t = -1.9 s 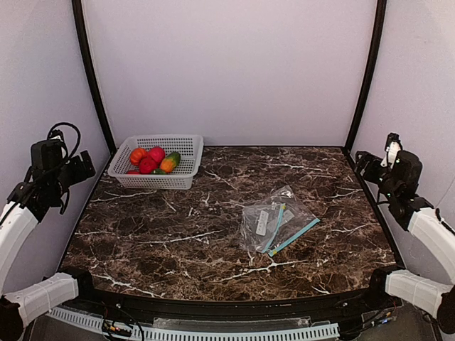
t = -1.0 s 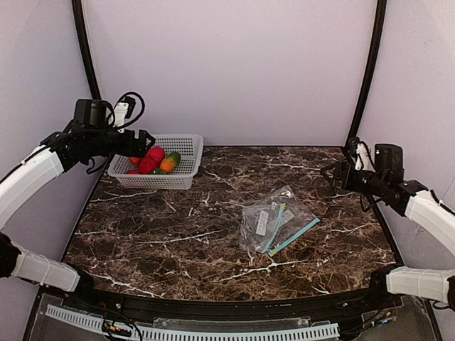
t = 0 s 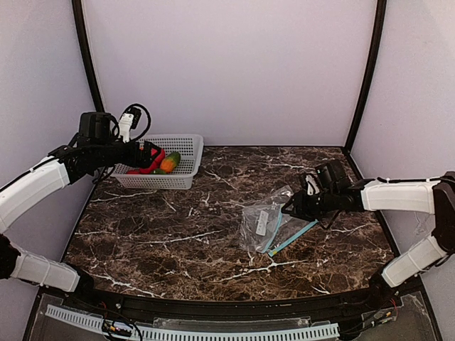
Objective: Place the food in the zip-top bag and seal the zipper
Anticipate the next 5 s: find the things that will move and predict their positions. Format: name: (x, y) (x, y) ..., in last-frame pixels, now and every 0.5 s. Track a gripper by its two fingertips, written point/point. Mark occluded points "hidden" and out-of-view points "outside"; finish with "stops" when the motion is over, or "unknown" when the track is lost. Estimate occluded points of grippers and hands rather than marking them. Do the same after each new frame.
clear zip-top bag with blue zipper: (261, 226) (261, 226) (260, 226) (258, 226) (255, 216) (229, 222) (221, 227) stops
left gripper: (161, 149)/(152, 164) (161, 149)/(152, 164) (161, 149)/(152, 164) (161, 149)/(152, 164) (175, 157)/(169, 168) (191, 164)/(195, 184) (203, 177)/(205, 192) (209, 187)/(208, 195) (211, 192)/(210, 195) stops
right gripper: (282, 208)/(286, 213) (274, 216)/(281, 221) (274, 218)/(278, 221) (275, 217)/(277, 220) (269, 202)/(270, 204) (242, 203)/(243, 205) (233, 207)/(234, 209) (230, 210)/(231, 213) (228, 210)/(230, 213) (220, 199)/(221, 203) (215, 195)/(216, 198)

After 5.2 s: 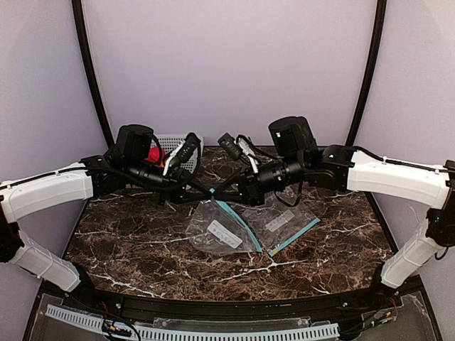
clear zip-top bag with blue zipper: (221, 229) (221, 229) (220, 225) (218, 222) (215, 219) (212, 216) (209, 213) (206, 211) (202, 207) (200, 205) (198, 203)
left gripper: (211, 193)/(210, 196) (211, 193)/(210, 196) (210, 190)/(209, 193) (209, 187)/(208, 189) (207, 182)/(206, 185) (204, 178)/(203, 181) (201, 175)/(200, 177) (198, 172)/(197, 174) (194, 168)/(193, 170) (190, 167)/(190, 169) (187, 165)/(186, 168)

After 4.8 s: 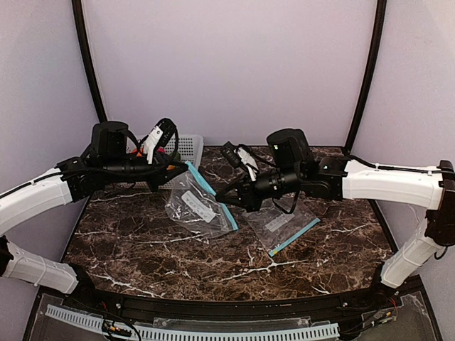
clear zip-top bag with blue zipper: (199, 204) (195, 201) (192, 198) (189, 195) (189, 188) (192, 186) (206, 204) (207, 209) (207, 210) (207, 208) (213, 205)
left gripper: (188, 166)/(188, 168) (184, 164)/(183, 166) (180, 161)/(179, 163) (177, 159)/(176, 161) (179, 159)/(179, 161) (183, 162)/(182, 164) (192, 176)/(191, 178) (193, 180)/(193, 182) (194, 180)/(193, 183) (193, 180)/(193, 183) (189, 169)/(194, 183)
right gripper: (215, 196)/(216, 199) (216, 198)/(217, 201) (217, 200)/(217, 203) (218, 203)/(219, 206) (220, 204)/(222, 208) (222, 204)/(225, 209) (226, 199)/(228, 203) (225, 200)/(227, 204) (224, 201)/(225, 205) (224, 202)/(225, 205) (229, 198)/(230, 201)

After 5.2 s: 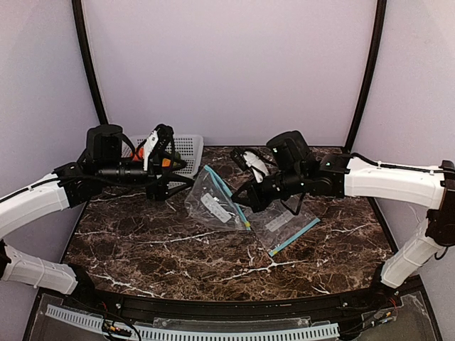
clear zip-top bag with blue zipper: (215, 203) (241, 193) (233, 196) (231, 197) (232, 199) (234, 202) (235, 206) (236, 208) (235, 207) (235, 209) (237, 204)
left gripper: (186, 163)/(194, 183) (192, 156)/(201, 164) (230, 185)/(230, 188) (232, 187)/(232, 190) (230, 187)/(230, 190) (228, 195)/(228, 197) (230, 200)/(230, 202) (233, 200)/(233, 202) (236, 197)/(236, 199) (236, 198)/(236, 201) (231, 196)/(231, 199)
right gripper: (232, 197)/(232, 200) (250, 190)/(251, 193) (241, 194)/(243, 196) (236, 195)/(237, 198) (234, 197)/(235, 200) (243, 194)/(245, 197) (238, 197)/(239, 200) (235, 198)/(236, 201) (235, 198)/(236, 201) (238, 194)/(239, 197) (245, 193)/(246, 196)

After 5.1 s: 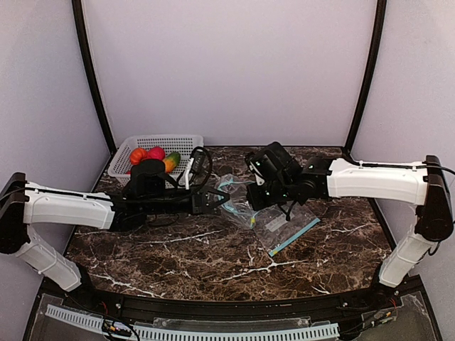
clear zip-top bag with blue zipper: (237, 202) (238, 203) (238, 204) (236, 210) (230, 214) (228, 214) (226, 215) (223, 217) (221, 219) stops
left gripper: (230, 195)/(230, 198) (225, 200)/(225, 203) (221, 205)/(221, 207) (222, 205)/(222, 207) (220, 205)/(220, 207) (218, 206)/(218, 208) (217, 207)/(217, 209) (214, 212)/(214, 214) (212, 217)/(212, 220) (210, 205)/(209, 209) (205, 193)/(203, 198)
right gripper: (247, 193)/(248, 196) (241, 196)/(243, 199) (235, 199)/(238, 204) (227, 208)/(243, 220) (224, 210)/(243, 224) (222, 214)/(234, 226) (221, 216)/(226, 223) (222, 214)/(224, 220) stops

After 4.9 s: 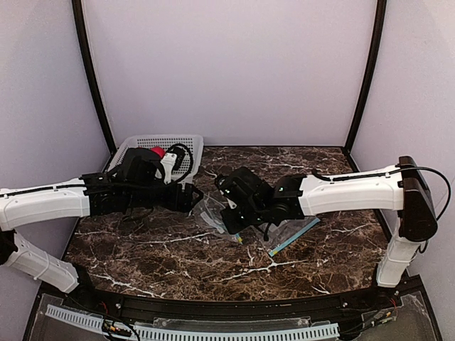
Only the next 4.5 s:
clear zip-top bag with blue zipper: (219, 218) (219, 218) (219, 218) (218, 218) (216, 219) (214, 219) (213, 217) (213, 210) (211, 199) (209, 194)
left gripper: (203, 193)/(201, 198) (210, 195)/(209, 200) (210, 196)/(209, 200) (210, 196)/(209, 200) (210, 195)/(209, 198) (208, 195)/(207, 197) (206, 194)/(205, 196) (201, 189)/(200, 191) (196, 181)/(195, 183) (194, 178)/(193, 180)
right gripper: (221, 212)/(223, 217) (221, 212)/(223, 217) (221, 212)/(223, 216) (220, 212)/(223, 216) (220, 212)/(223, 217) (221, 212)/(223, 217) (220, 211)/(223, 220) (222, 204)/(227, 217) (230, 197)/(234, 210) (231, 199)/(235, 209)

